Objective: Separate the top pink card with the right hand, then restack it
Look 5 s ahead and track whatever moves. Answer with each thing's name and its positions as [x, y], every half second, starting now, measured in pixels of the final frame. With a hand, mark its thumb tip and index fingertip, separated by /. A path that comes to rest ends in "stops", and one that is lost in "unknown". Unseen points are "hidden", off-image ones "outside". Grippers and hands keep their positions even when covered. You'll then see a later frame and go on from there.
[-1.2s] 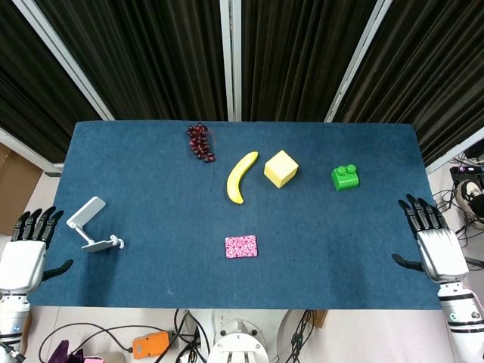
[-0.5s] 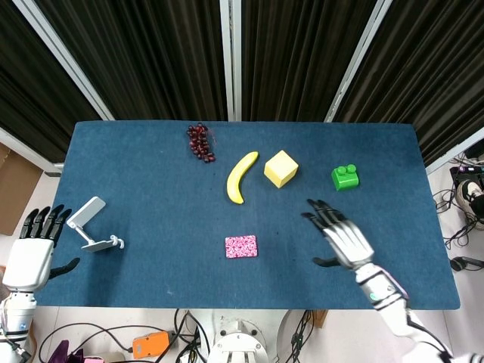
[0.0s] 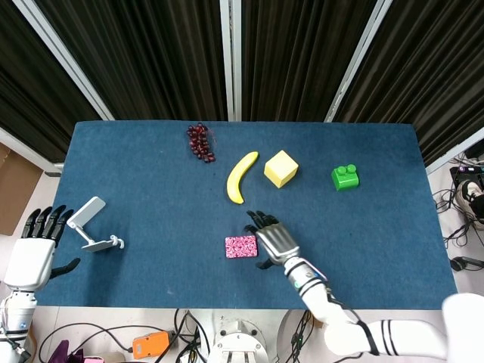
pink patterned card: [241, 247] [241, 247] [241, 247] [242, 244] [256, 232] [276, 221] stops
right robot hand: [256, 265]/[245, 228] [247, 263]/[237, 231] [245, 260]/[238, 232] [245, 256]/[239, 230] [260, 245]/[254, 219] [279, 234]/[275, 208] [270, 246]/[261, 218] [256, 256]/[245, 227] [247, 259]/[237, 232] stops

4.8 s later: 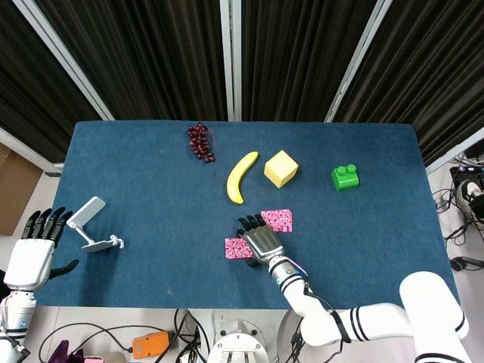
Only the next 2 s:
pink patterned card: [240, 247] [250, 243] [286, 249] [295, 257] [295, 257]
right robot hand: [245, 259]/[237, 234] [255, 256]/[247, 229] [293, 264]/[283, 235] [318, 260]/[309, 227] [340, 244]/[337, 203]

